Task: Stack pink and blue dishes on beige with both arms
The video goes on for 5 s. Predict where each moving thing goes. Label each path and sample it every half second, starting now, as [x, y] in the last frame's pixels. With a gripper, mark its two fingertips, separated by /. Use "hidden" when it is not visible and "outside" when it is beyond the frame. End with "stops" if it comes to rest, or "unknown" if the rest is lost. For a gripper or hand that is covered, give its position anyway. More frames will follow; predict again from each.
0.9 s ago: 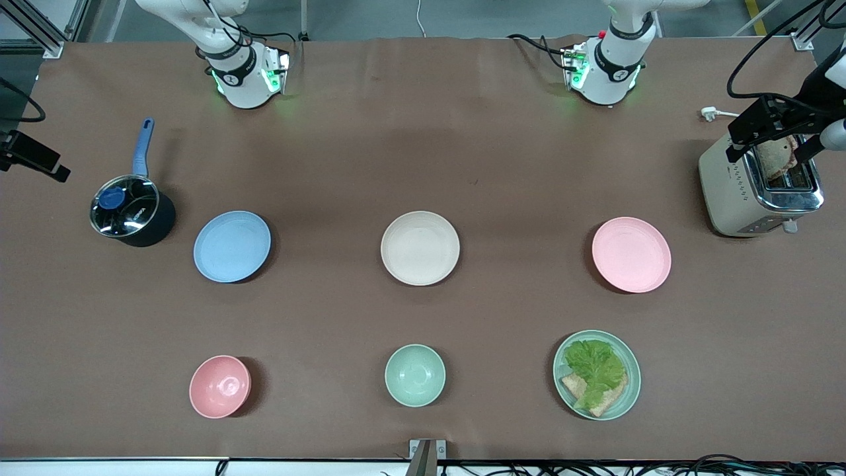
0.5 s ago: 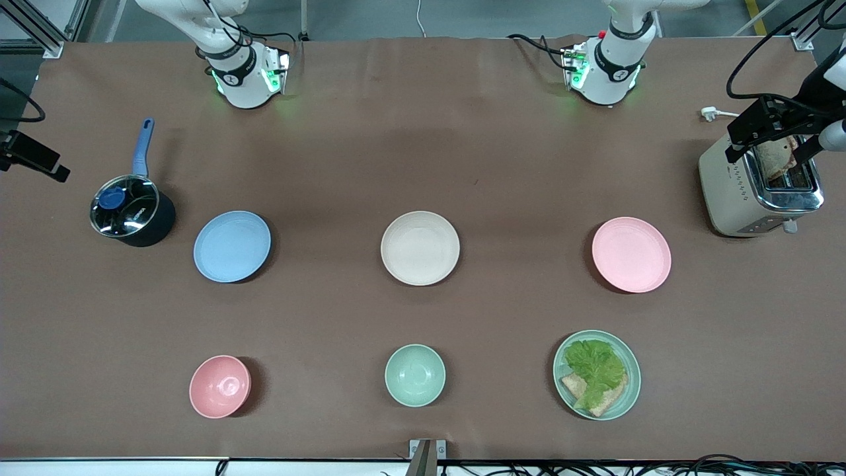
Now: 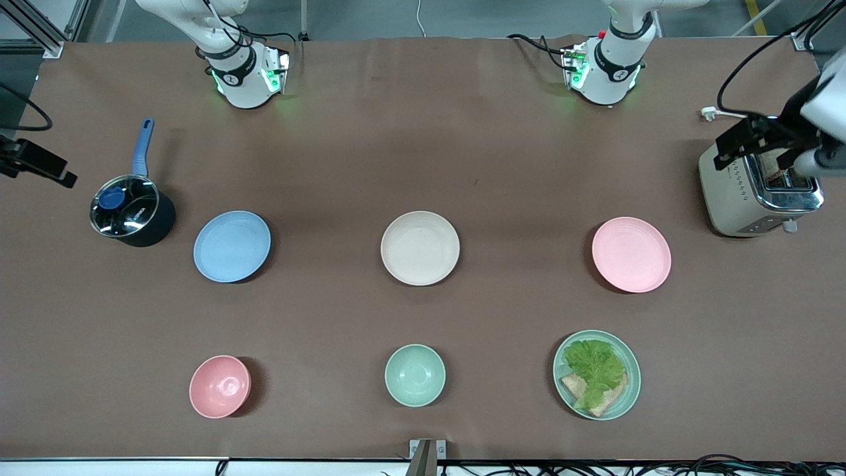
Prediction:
pink plate: [631, 254] [631, 254] [631, 254] [631, 254] [626, 257] [596, 257] [527, 253] [456, 252] [436, 250] [428, 249] [425, 248]
blue plate: [233, 246] [233, 246] [233, 246] [233, 246] [233, 246] [235, 247] [220, 249] [209, 251] [286, 247] [363, 239] [418, 238]
robot's left gripper: [717, 168]/[774, 167] [680, 254]/[722, 253] [654, 264]/[688, 270] [647, 263]/[677, 270] [648, 268]/[658, 270] [648, 266]/[650, 266] [557, 255]/[559, 256] [483, 248]/[485, 248] [460, 248]/[470, 248] [469, 258]/[503, 256] [556, 269]/[600, 266]
robot's right gripper: [22, 174]/[74, 183] [104, 236]/[144, 236] [170, 251]/[201, 249] [190, 254]/[215, 249] [186, 254]/[211, 249] [200, 253]/[210, 252] [182, 250]/[184, 250] [161, 251]/[163, 251] [245, 242]/[247, 242] [324, 234]/[326, 235] [383, 235]/[384, 235]

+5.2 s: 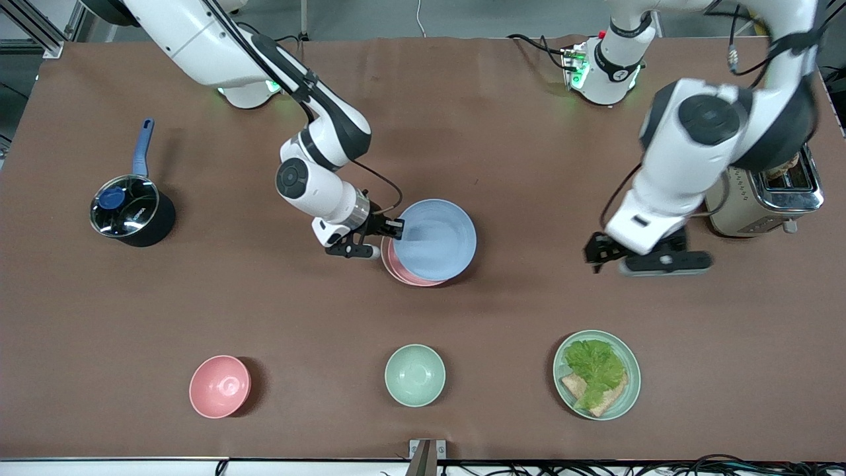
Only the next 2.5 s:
robot's left gripper: [597, 269]/[644, 267] [671, 214]/[725, 212] [714, 164]/[774, 165] [738, 139]/[803, 139] [726, 139]/[789, 139] [725, 136]/[787, 138]
robot's right gripper: [397, 236]/[399, 236] [393, 236]/[397, 236] [377, 239]/[398, 240] [276, 231]/[315, 234] [96, 205]/[143, 216] [16, 162]/[70, 174]

